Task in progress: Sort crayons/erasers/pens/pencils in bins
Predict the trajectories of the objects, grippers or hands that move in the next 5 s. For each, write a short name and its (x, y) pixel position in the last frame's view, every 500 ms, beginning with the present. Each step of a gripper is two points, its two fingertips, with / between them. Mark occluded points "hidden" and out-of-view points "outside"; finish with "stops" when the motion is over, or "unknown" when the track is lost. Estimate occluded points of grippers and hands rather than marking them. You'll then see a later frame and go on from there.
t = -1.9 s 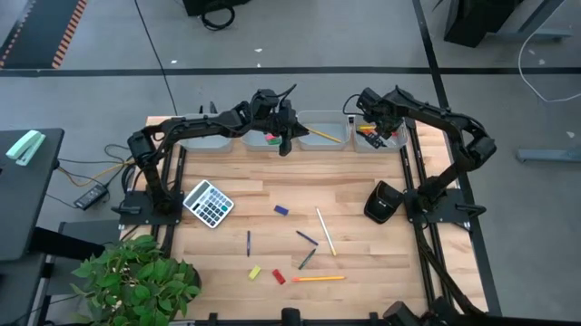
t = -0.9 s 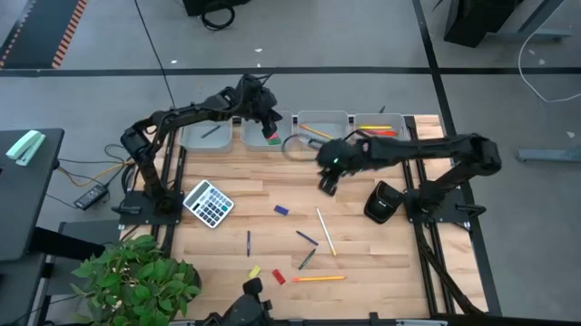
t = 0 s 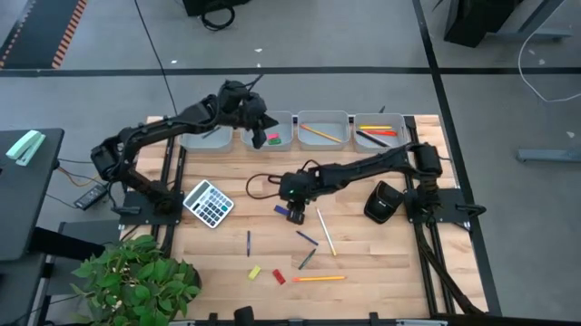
blue eraser: (281, 210) (281, 210) hidden hidden hidden hidden hidden hidden hidden (284, 141) (284, 141)
robot's left gripper: (278, 123)/(278, 124) (277, 126)/(277, 127) (275, 125)/(275, 127) (276, 132)/(276, 133) (269, 124)/(269, 125) (264, 114)/(264, 115) (269, 108)/(269, 108) (260, 91)/(260, 92) (262, 86)/(263, 87) (257, 82)/(258, 83) (261, 87)/(262, 88)
robot's right gripper: (288, 206)/(290, 199) (282, 211)/(285, 202) (281, 213)/(284, 204) (280, 215)/(283, 206) (280, 211)/(281, 207) (283, 199)/(283, 198) (285, 141)/(285, 139) (283, 130)/(284, 128) (285, 128)/(287, 122) (296, 160)/(298, 154) (313, 195)/(316, 189)

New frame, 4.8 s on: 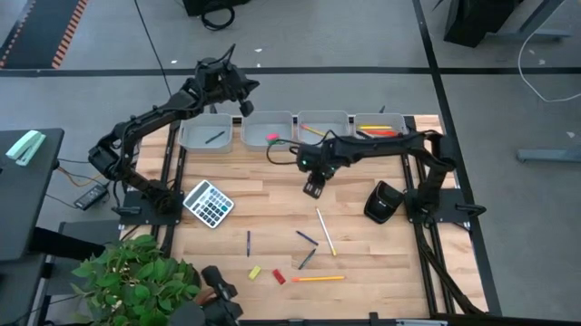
white pencil: (326, 232) (326, 232) (326, 232) (326, 232) (326, 232) (326, 232) (326, 232) hidden hidden hidden (384, 116)
robot's left gripper: (258, 83)/(259, 84) (264, 95)/(264, 97) (275, 118)/(275, 118) (295, 126)/(296, 126) (294, 130)/(294, 131) (299, 138)/(299, 139) (298, 141)/(299, 143) (298, 143)/(298, 144) (296, 145)/(296, 146) (288, 144)/(289, 145) (283, 133)/(283, 134)
robot's right gripper: (313, 183)/(316, 177) (316, 208)/(320, 203) (327, 228)/(333, 223) (328, 245)/(333, 240) (330, 246)/(335, 241) (328, 240)/(332, 235) (327, 232)/(331, 226) (329, 228)/(330, 227) (330, 190)/(330, 188) (354, 146)/(354, 145) (384, 117)/(385, 115)

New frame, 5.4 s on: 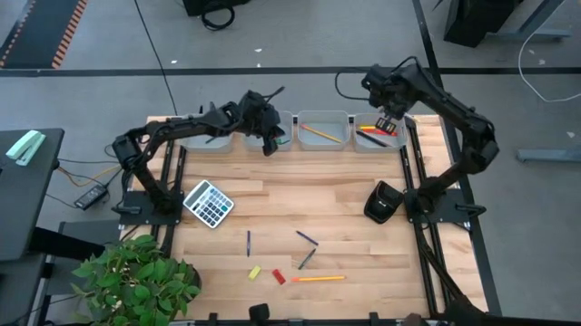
white pencil: (393, 110) (384, 122) (330, 119) (322, 118) (322, 119) (324, 114) (325, 116) (325, 118) (325, 122) (324, 129) (321, 134)
robot's left gripper: (284, 133)/(285, 135) (293, 136)/(293, 137) (297, 131)/(297, 132) (296, 132)/(296, 133) (295, 133)/(295, 134) (298, 128)/(298, 130) (298, 112)/(298, 112) (299, 116)/(299, 116) (306, 134)/(307, 134) (295, 125)/(295, 126) (294, 128)/(295, 129)
robot's right gripper: (397, 112)/(398, 111) (384, 123)/(385, 121) (331, 121)/(332, 119) (324, 120)/(324, 119) (322, 122)/(323, 120) (324, 116)/(325, 115) (324, 116)/(324, 114) (327, 119)/(328, 118) (326, 122)/(326, 121) (328, 129)/(328, 127) (327, 131)/(330, 127)

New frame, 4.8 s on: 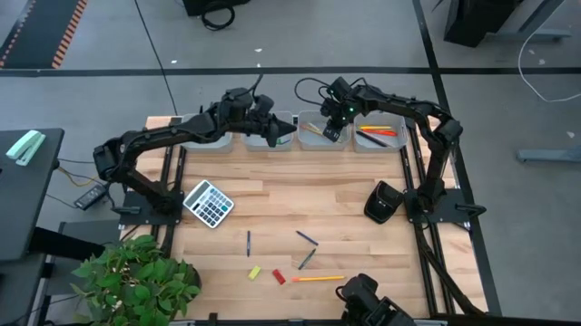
robot's left gripper: (296, 127)/(296, 128) (281, 141)/(282, 142) (267, 172)/(268, 173) (246, 187)/(250, 188) (237, 196)/(245, 197) (236, 203)/(246, 203) (241, 196)/(250, 201) (251, 201)/(260, 204) (256, 208)/(265, 210) (245, 215)/(254, 218) (236, 231)/(246, 233)
robot's right gripper: (327, 130)/(329, 128) (330, 122)/(334, 118) (322, 150)/(325, 145) (308, 168)/(312, 164) (310, 157)/(315, 153) (312, 148)/(316, 144) (318, 133)/(323, 130) (328, 158)/(332, 154) (329, 157)/(333, 152) (324, 158)/(327, 153) (328, 163)/(330, 158)

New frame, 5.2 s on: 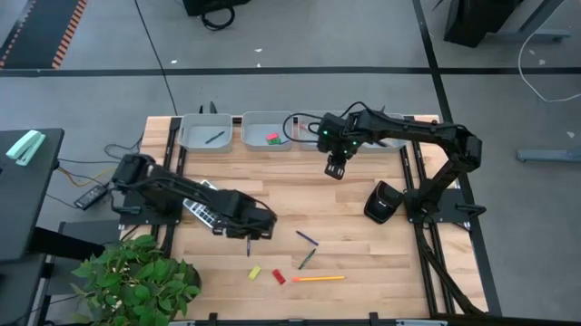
dark blue-grey crayon: (249, 244) (249, 244) (249, 244) (249, 244) (249, 244) (251, 244) (251, 244) (251, 244) (253, 241) (255, 230) (251, 214)
robot's left gripper: (243, 238)/(253, 239) (243, 242)/(253, 242) (243, 243)/(253, 243) (244, 241)/(254, 241) (250, 242)/(253, 242) (250, 242)/(254, 242) (250, 243)/(253, 243) (249, 245)/(253, 245) (252, 242)/(254, 243) (255, 230)/(257, 230) (251, 213)/(253, 213)
robot's right gripper: (331, 166)/(333, 160) (334, 173)/(335, 167) (331, 169)/(332, 163) (327, 168)/(328, 162) (327, 168)/(328, 162) (327, 164)/(328, 158) (315, 99)/(319, 92) (324, 126)/(327, 120) (329, 139)/(332, 133) (328, 137)/(330, 131) (327, 120)/(330, 115)

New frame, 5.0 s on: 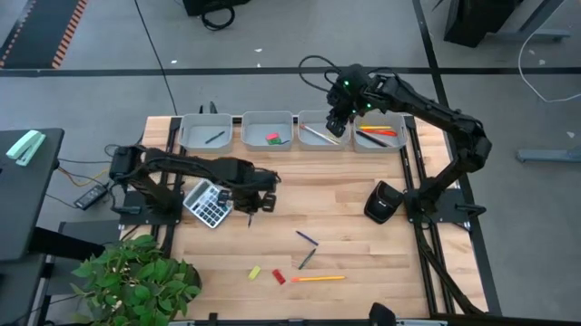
dark blue-grey crayon: (251, 214) (237, 174) (222, 146) (213, 127) (214, 129) (216, 134) stops
robot's left gripper: (251, 213)/(253, 213) (237, 173)/(239, 174) (217, 136)/(219, 137) (209, 125)/(211, 126) (214, 130)/(215, 131) (216, 133)/(218, 134) (223, 131)/(224, 132) (220, 129)/(221, 131) (219, 129)/(222, 132) (214, 127)/(218, 132) (220, 136)/(226, 139)
robot's right gripper: (327, 120)/(330, 115) (327, 142)/(331, 138) (320, 143)/(324, 143) (306, 173)/(309, 171) (308, 171)/(311, 168) (306, 143)/(310, 140) (307, 143)/(311, 140) (304, 152)/(308, 149) (303, 156)/(308, 153) (303, 158)/(307, 154) (319, 169)/(323, 164)

